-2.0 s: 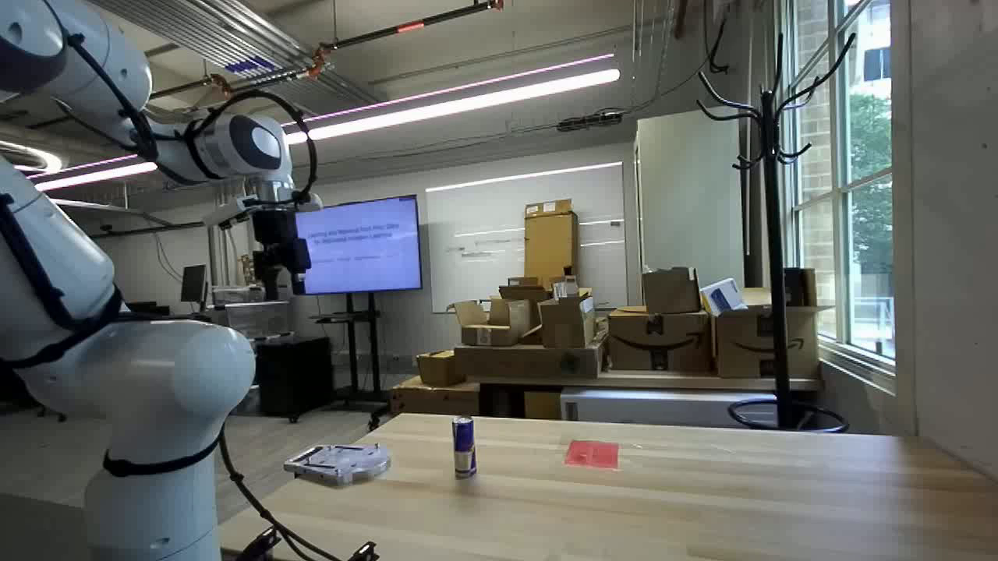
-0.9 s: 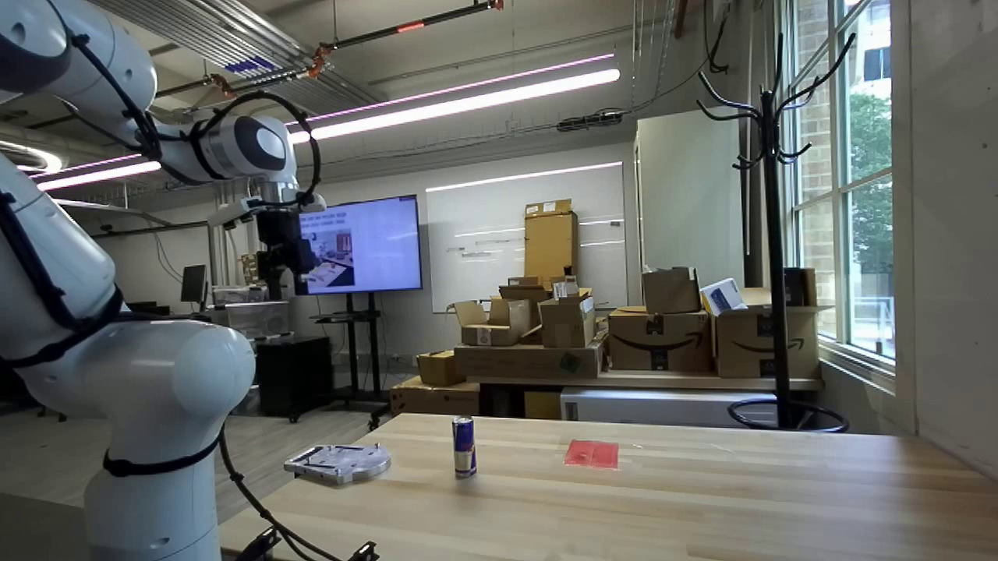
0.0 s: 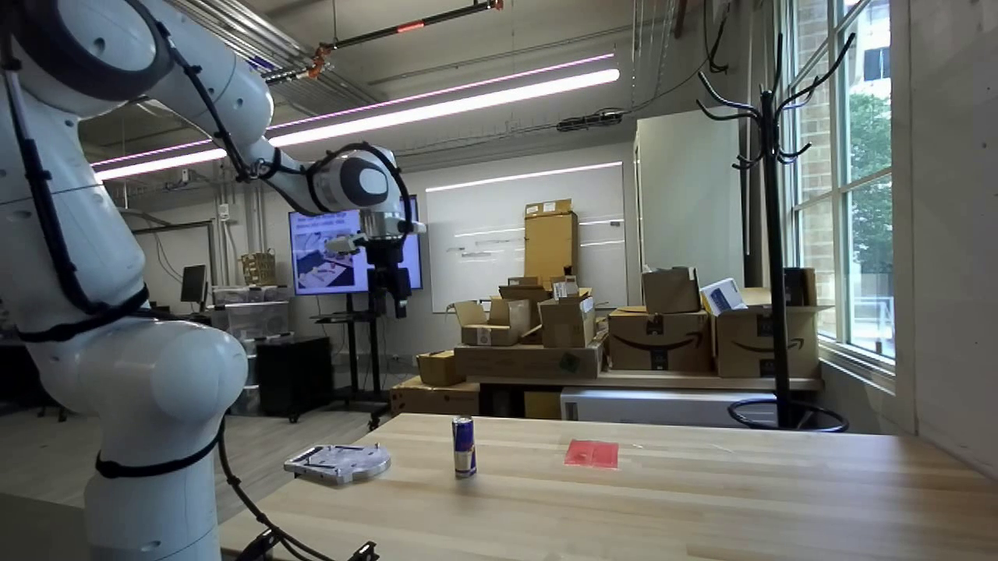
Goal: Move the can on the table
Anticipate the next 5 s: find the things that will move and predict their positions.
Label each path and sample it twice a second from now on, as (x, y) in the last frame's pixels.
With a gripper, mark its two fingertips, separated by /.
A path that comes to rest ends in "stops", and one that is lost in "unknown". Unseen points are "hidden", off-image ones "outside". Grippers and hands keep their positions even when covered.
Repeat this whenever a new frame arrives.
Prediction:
gripper: (402, 317)/(382, 314) (438, 354)/(418, 350) (461, 378)/(441, 375) (471, 394)/(449, 390) (476, 402)/(453, 396) (476, 412)/(453, 406) (470, 427)/(446, 421) (469, 435)/(445, 428) (470, 437)/(447, 431) (475, 438)/(452, 431) (473, 440)/(458, 436)

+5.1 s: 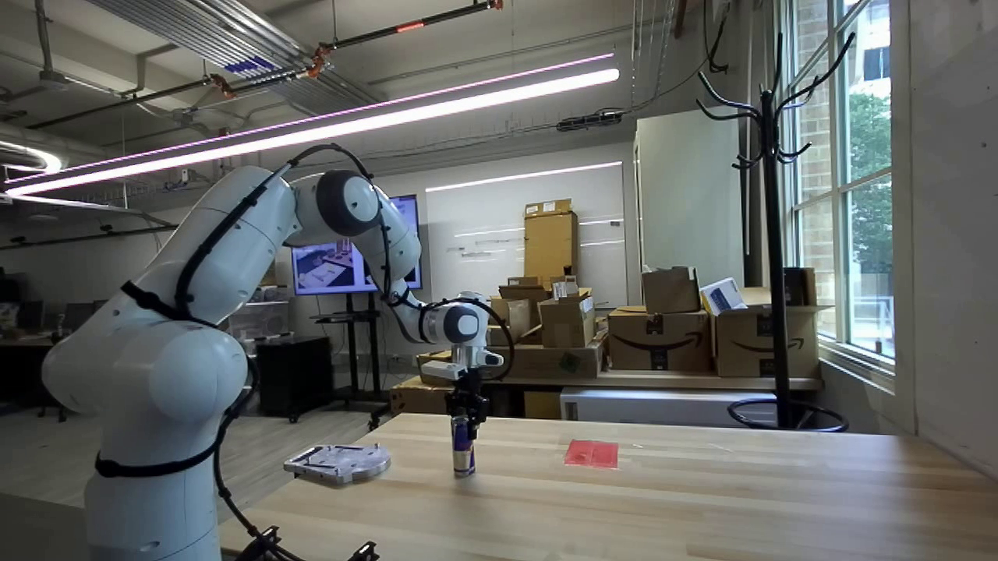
blue and silver can: (463, 446) (443, 424) (395, 408) (346, 394) (342, 402) (344, 414) (342, 424) stops
gripper: (473, 440)/(458, 436) (455, 420)/(440, 416) (399, 385)/(382, 382) (359, 384)/(340, 383) (353, 394)/(335, 393) (357, 405)/(339, 404) (353, 424)/(335, 423) (356, 423)/(333, 422) (342, 402)/(312, 401) (351, 369)/(324, 367) (386, 348)/(362, 345)

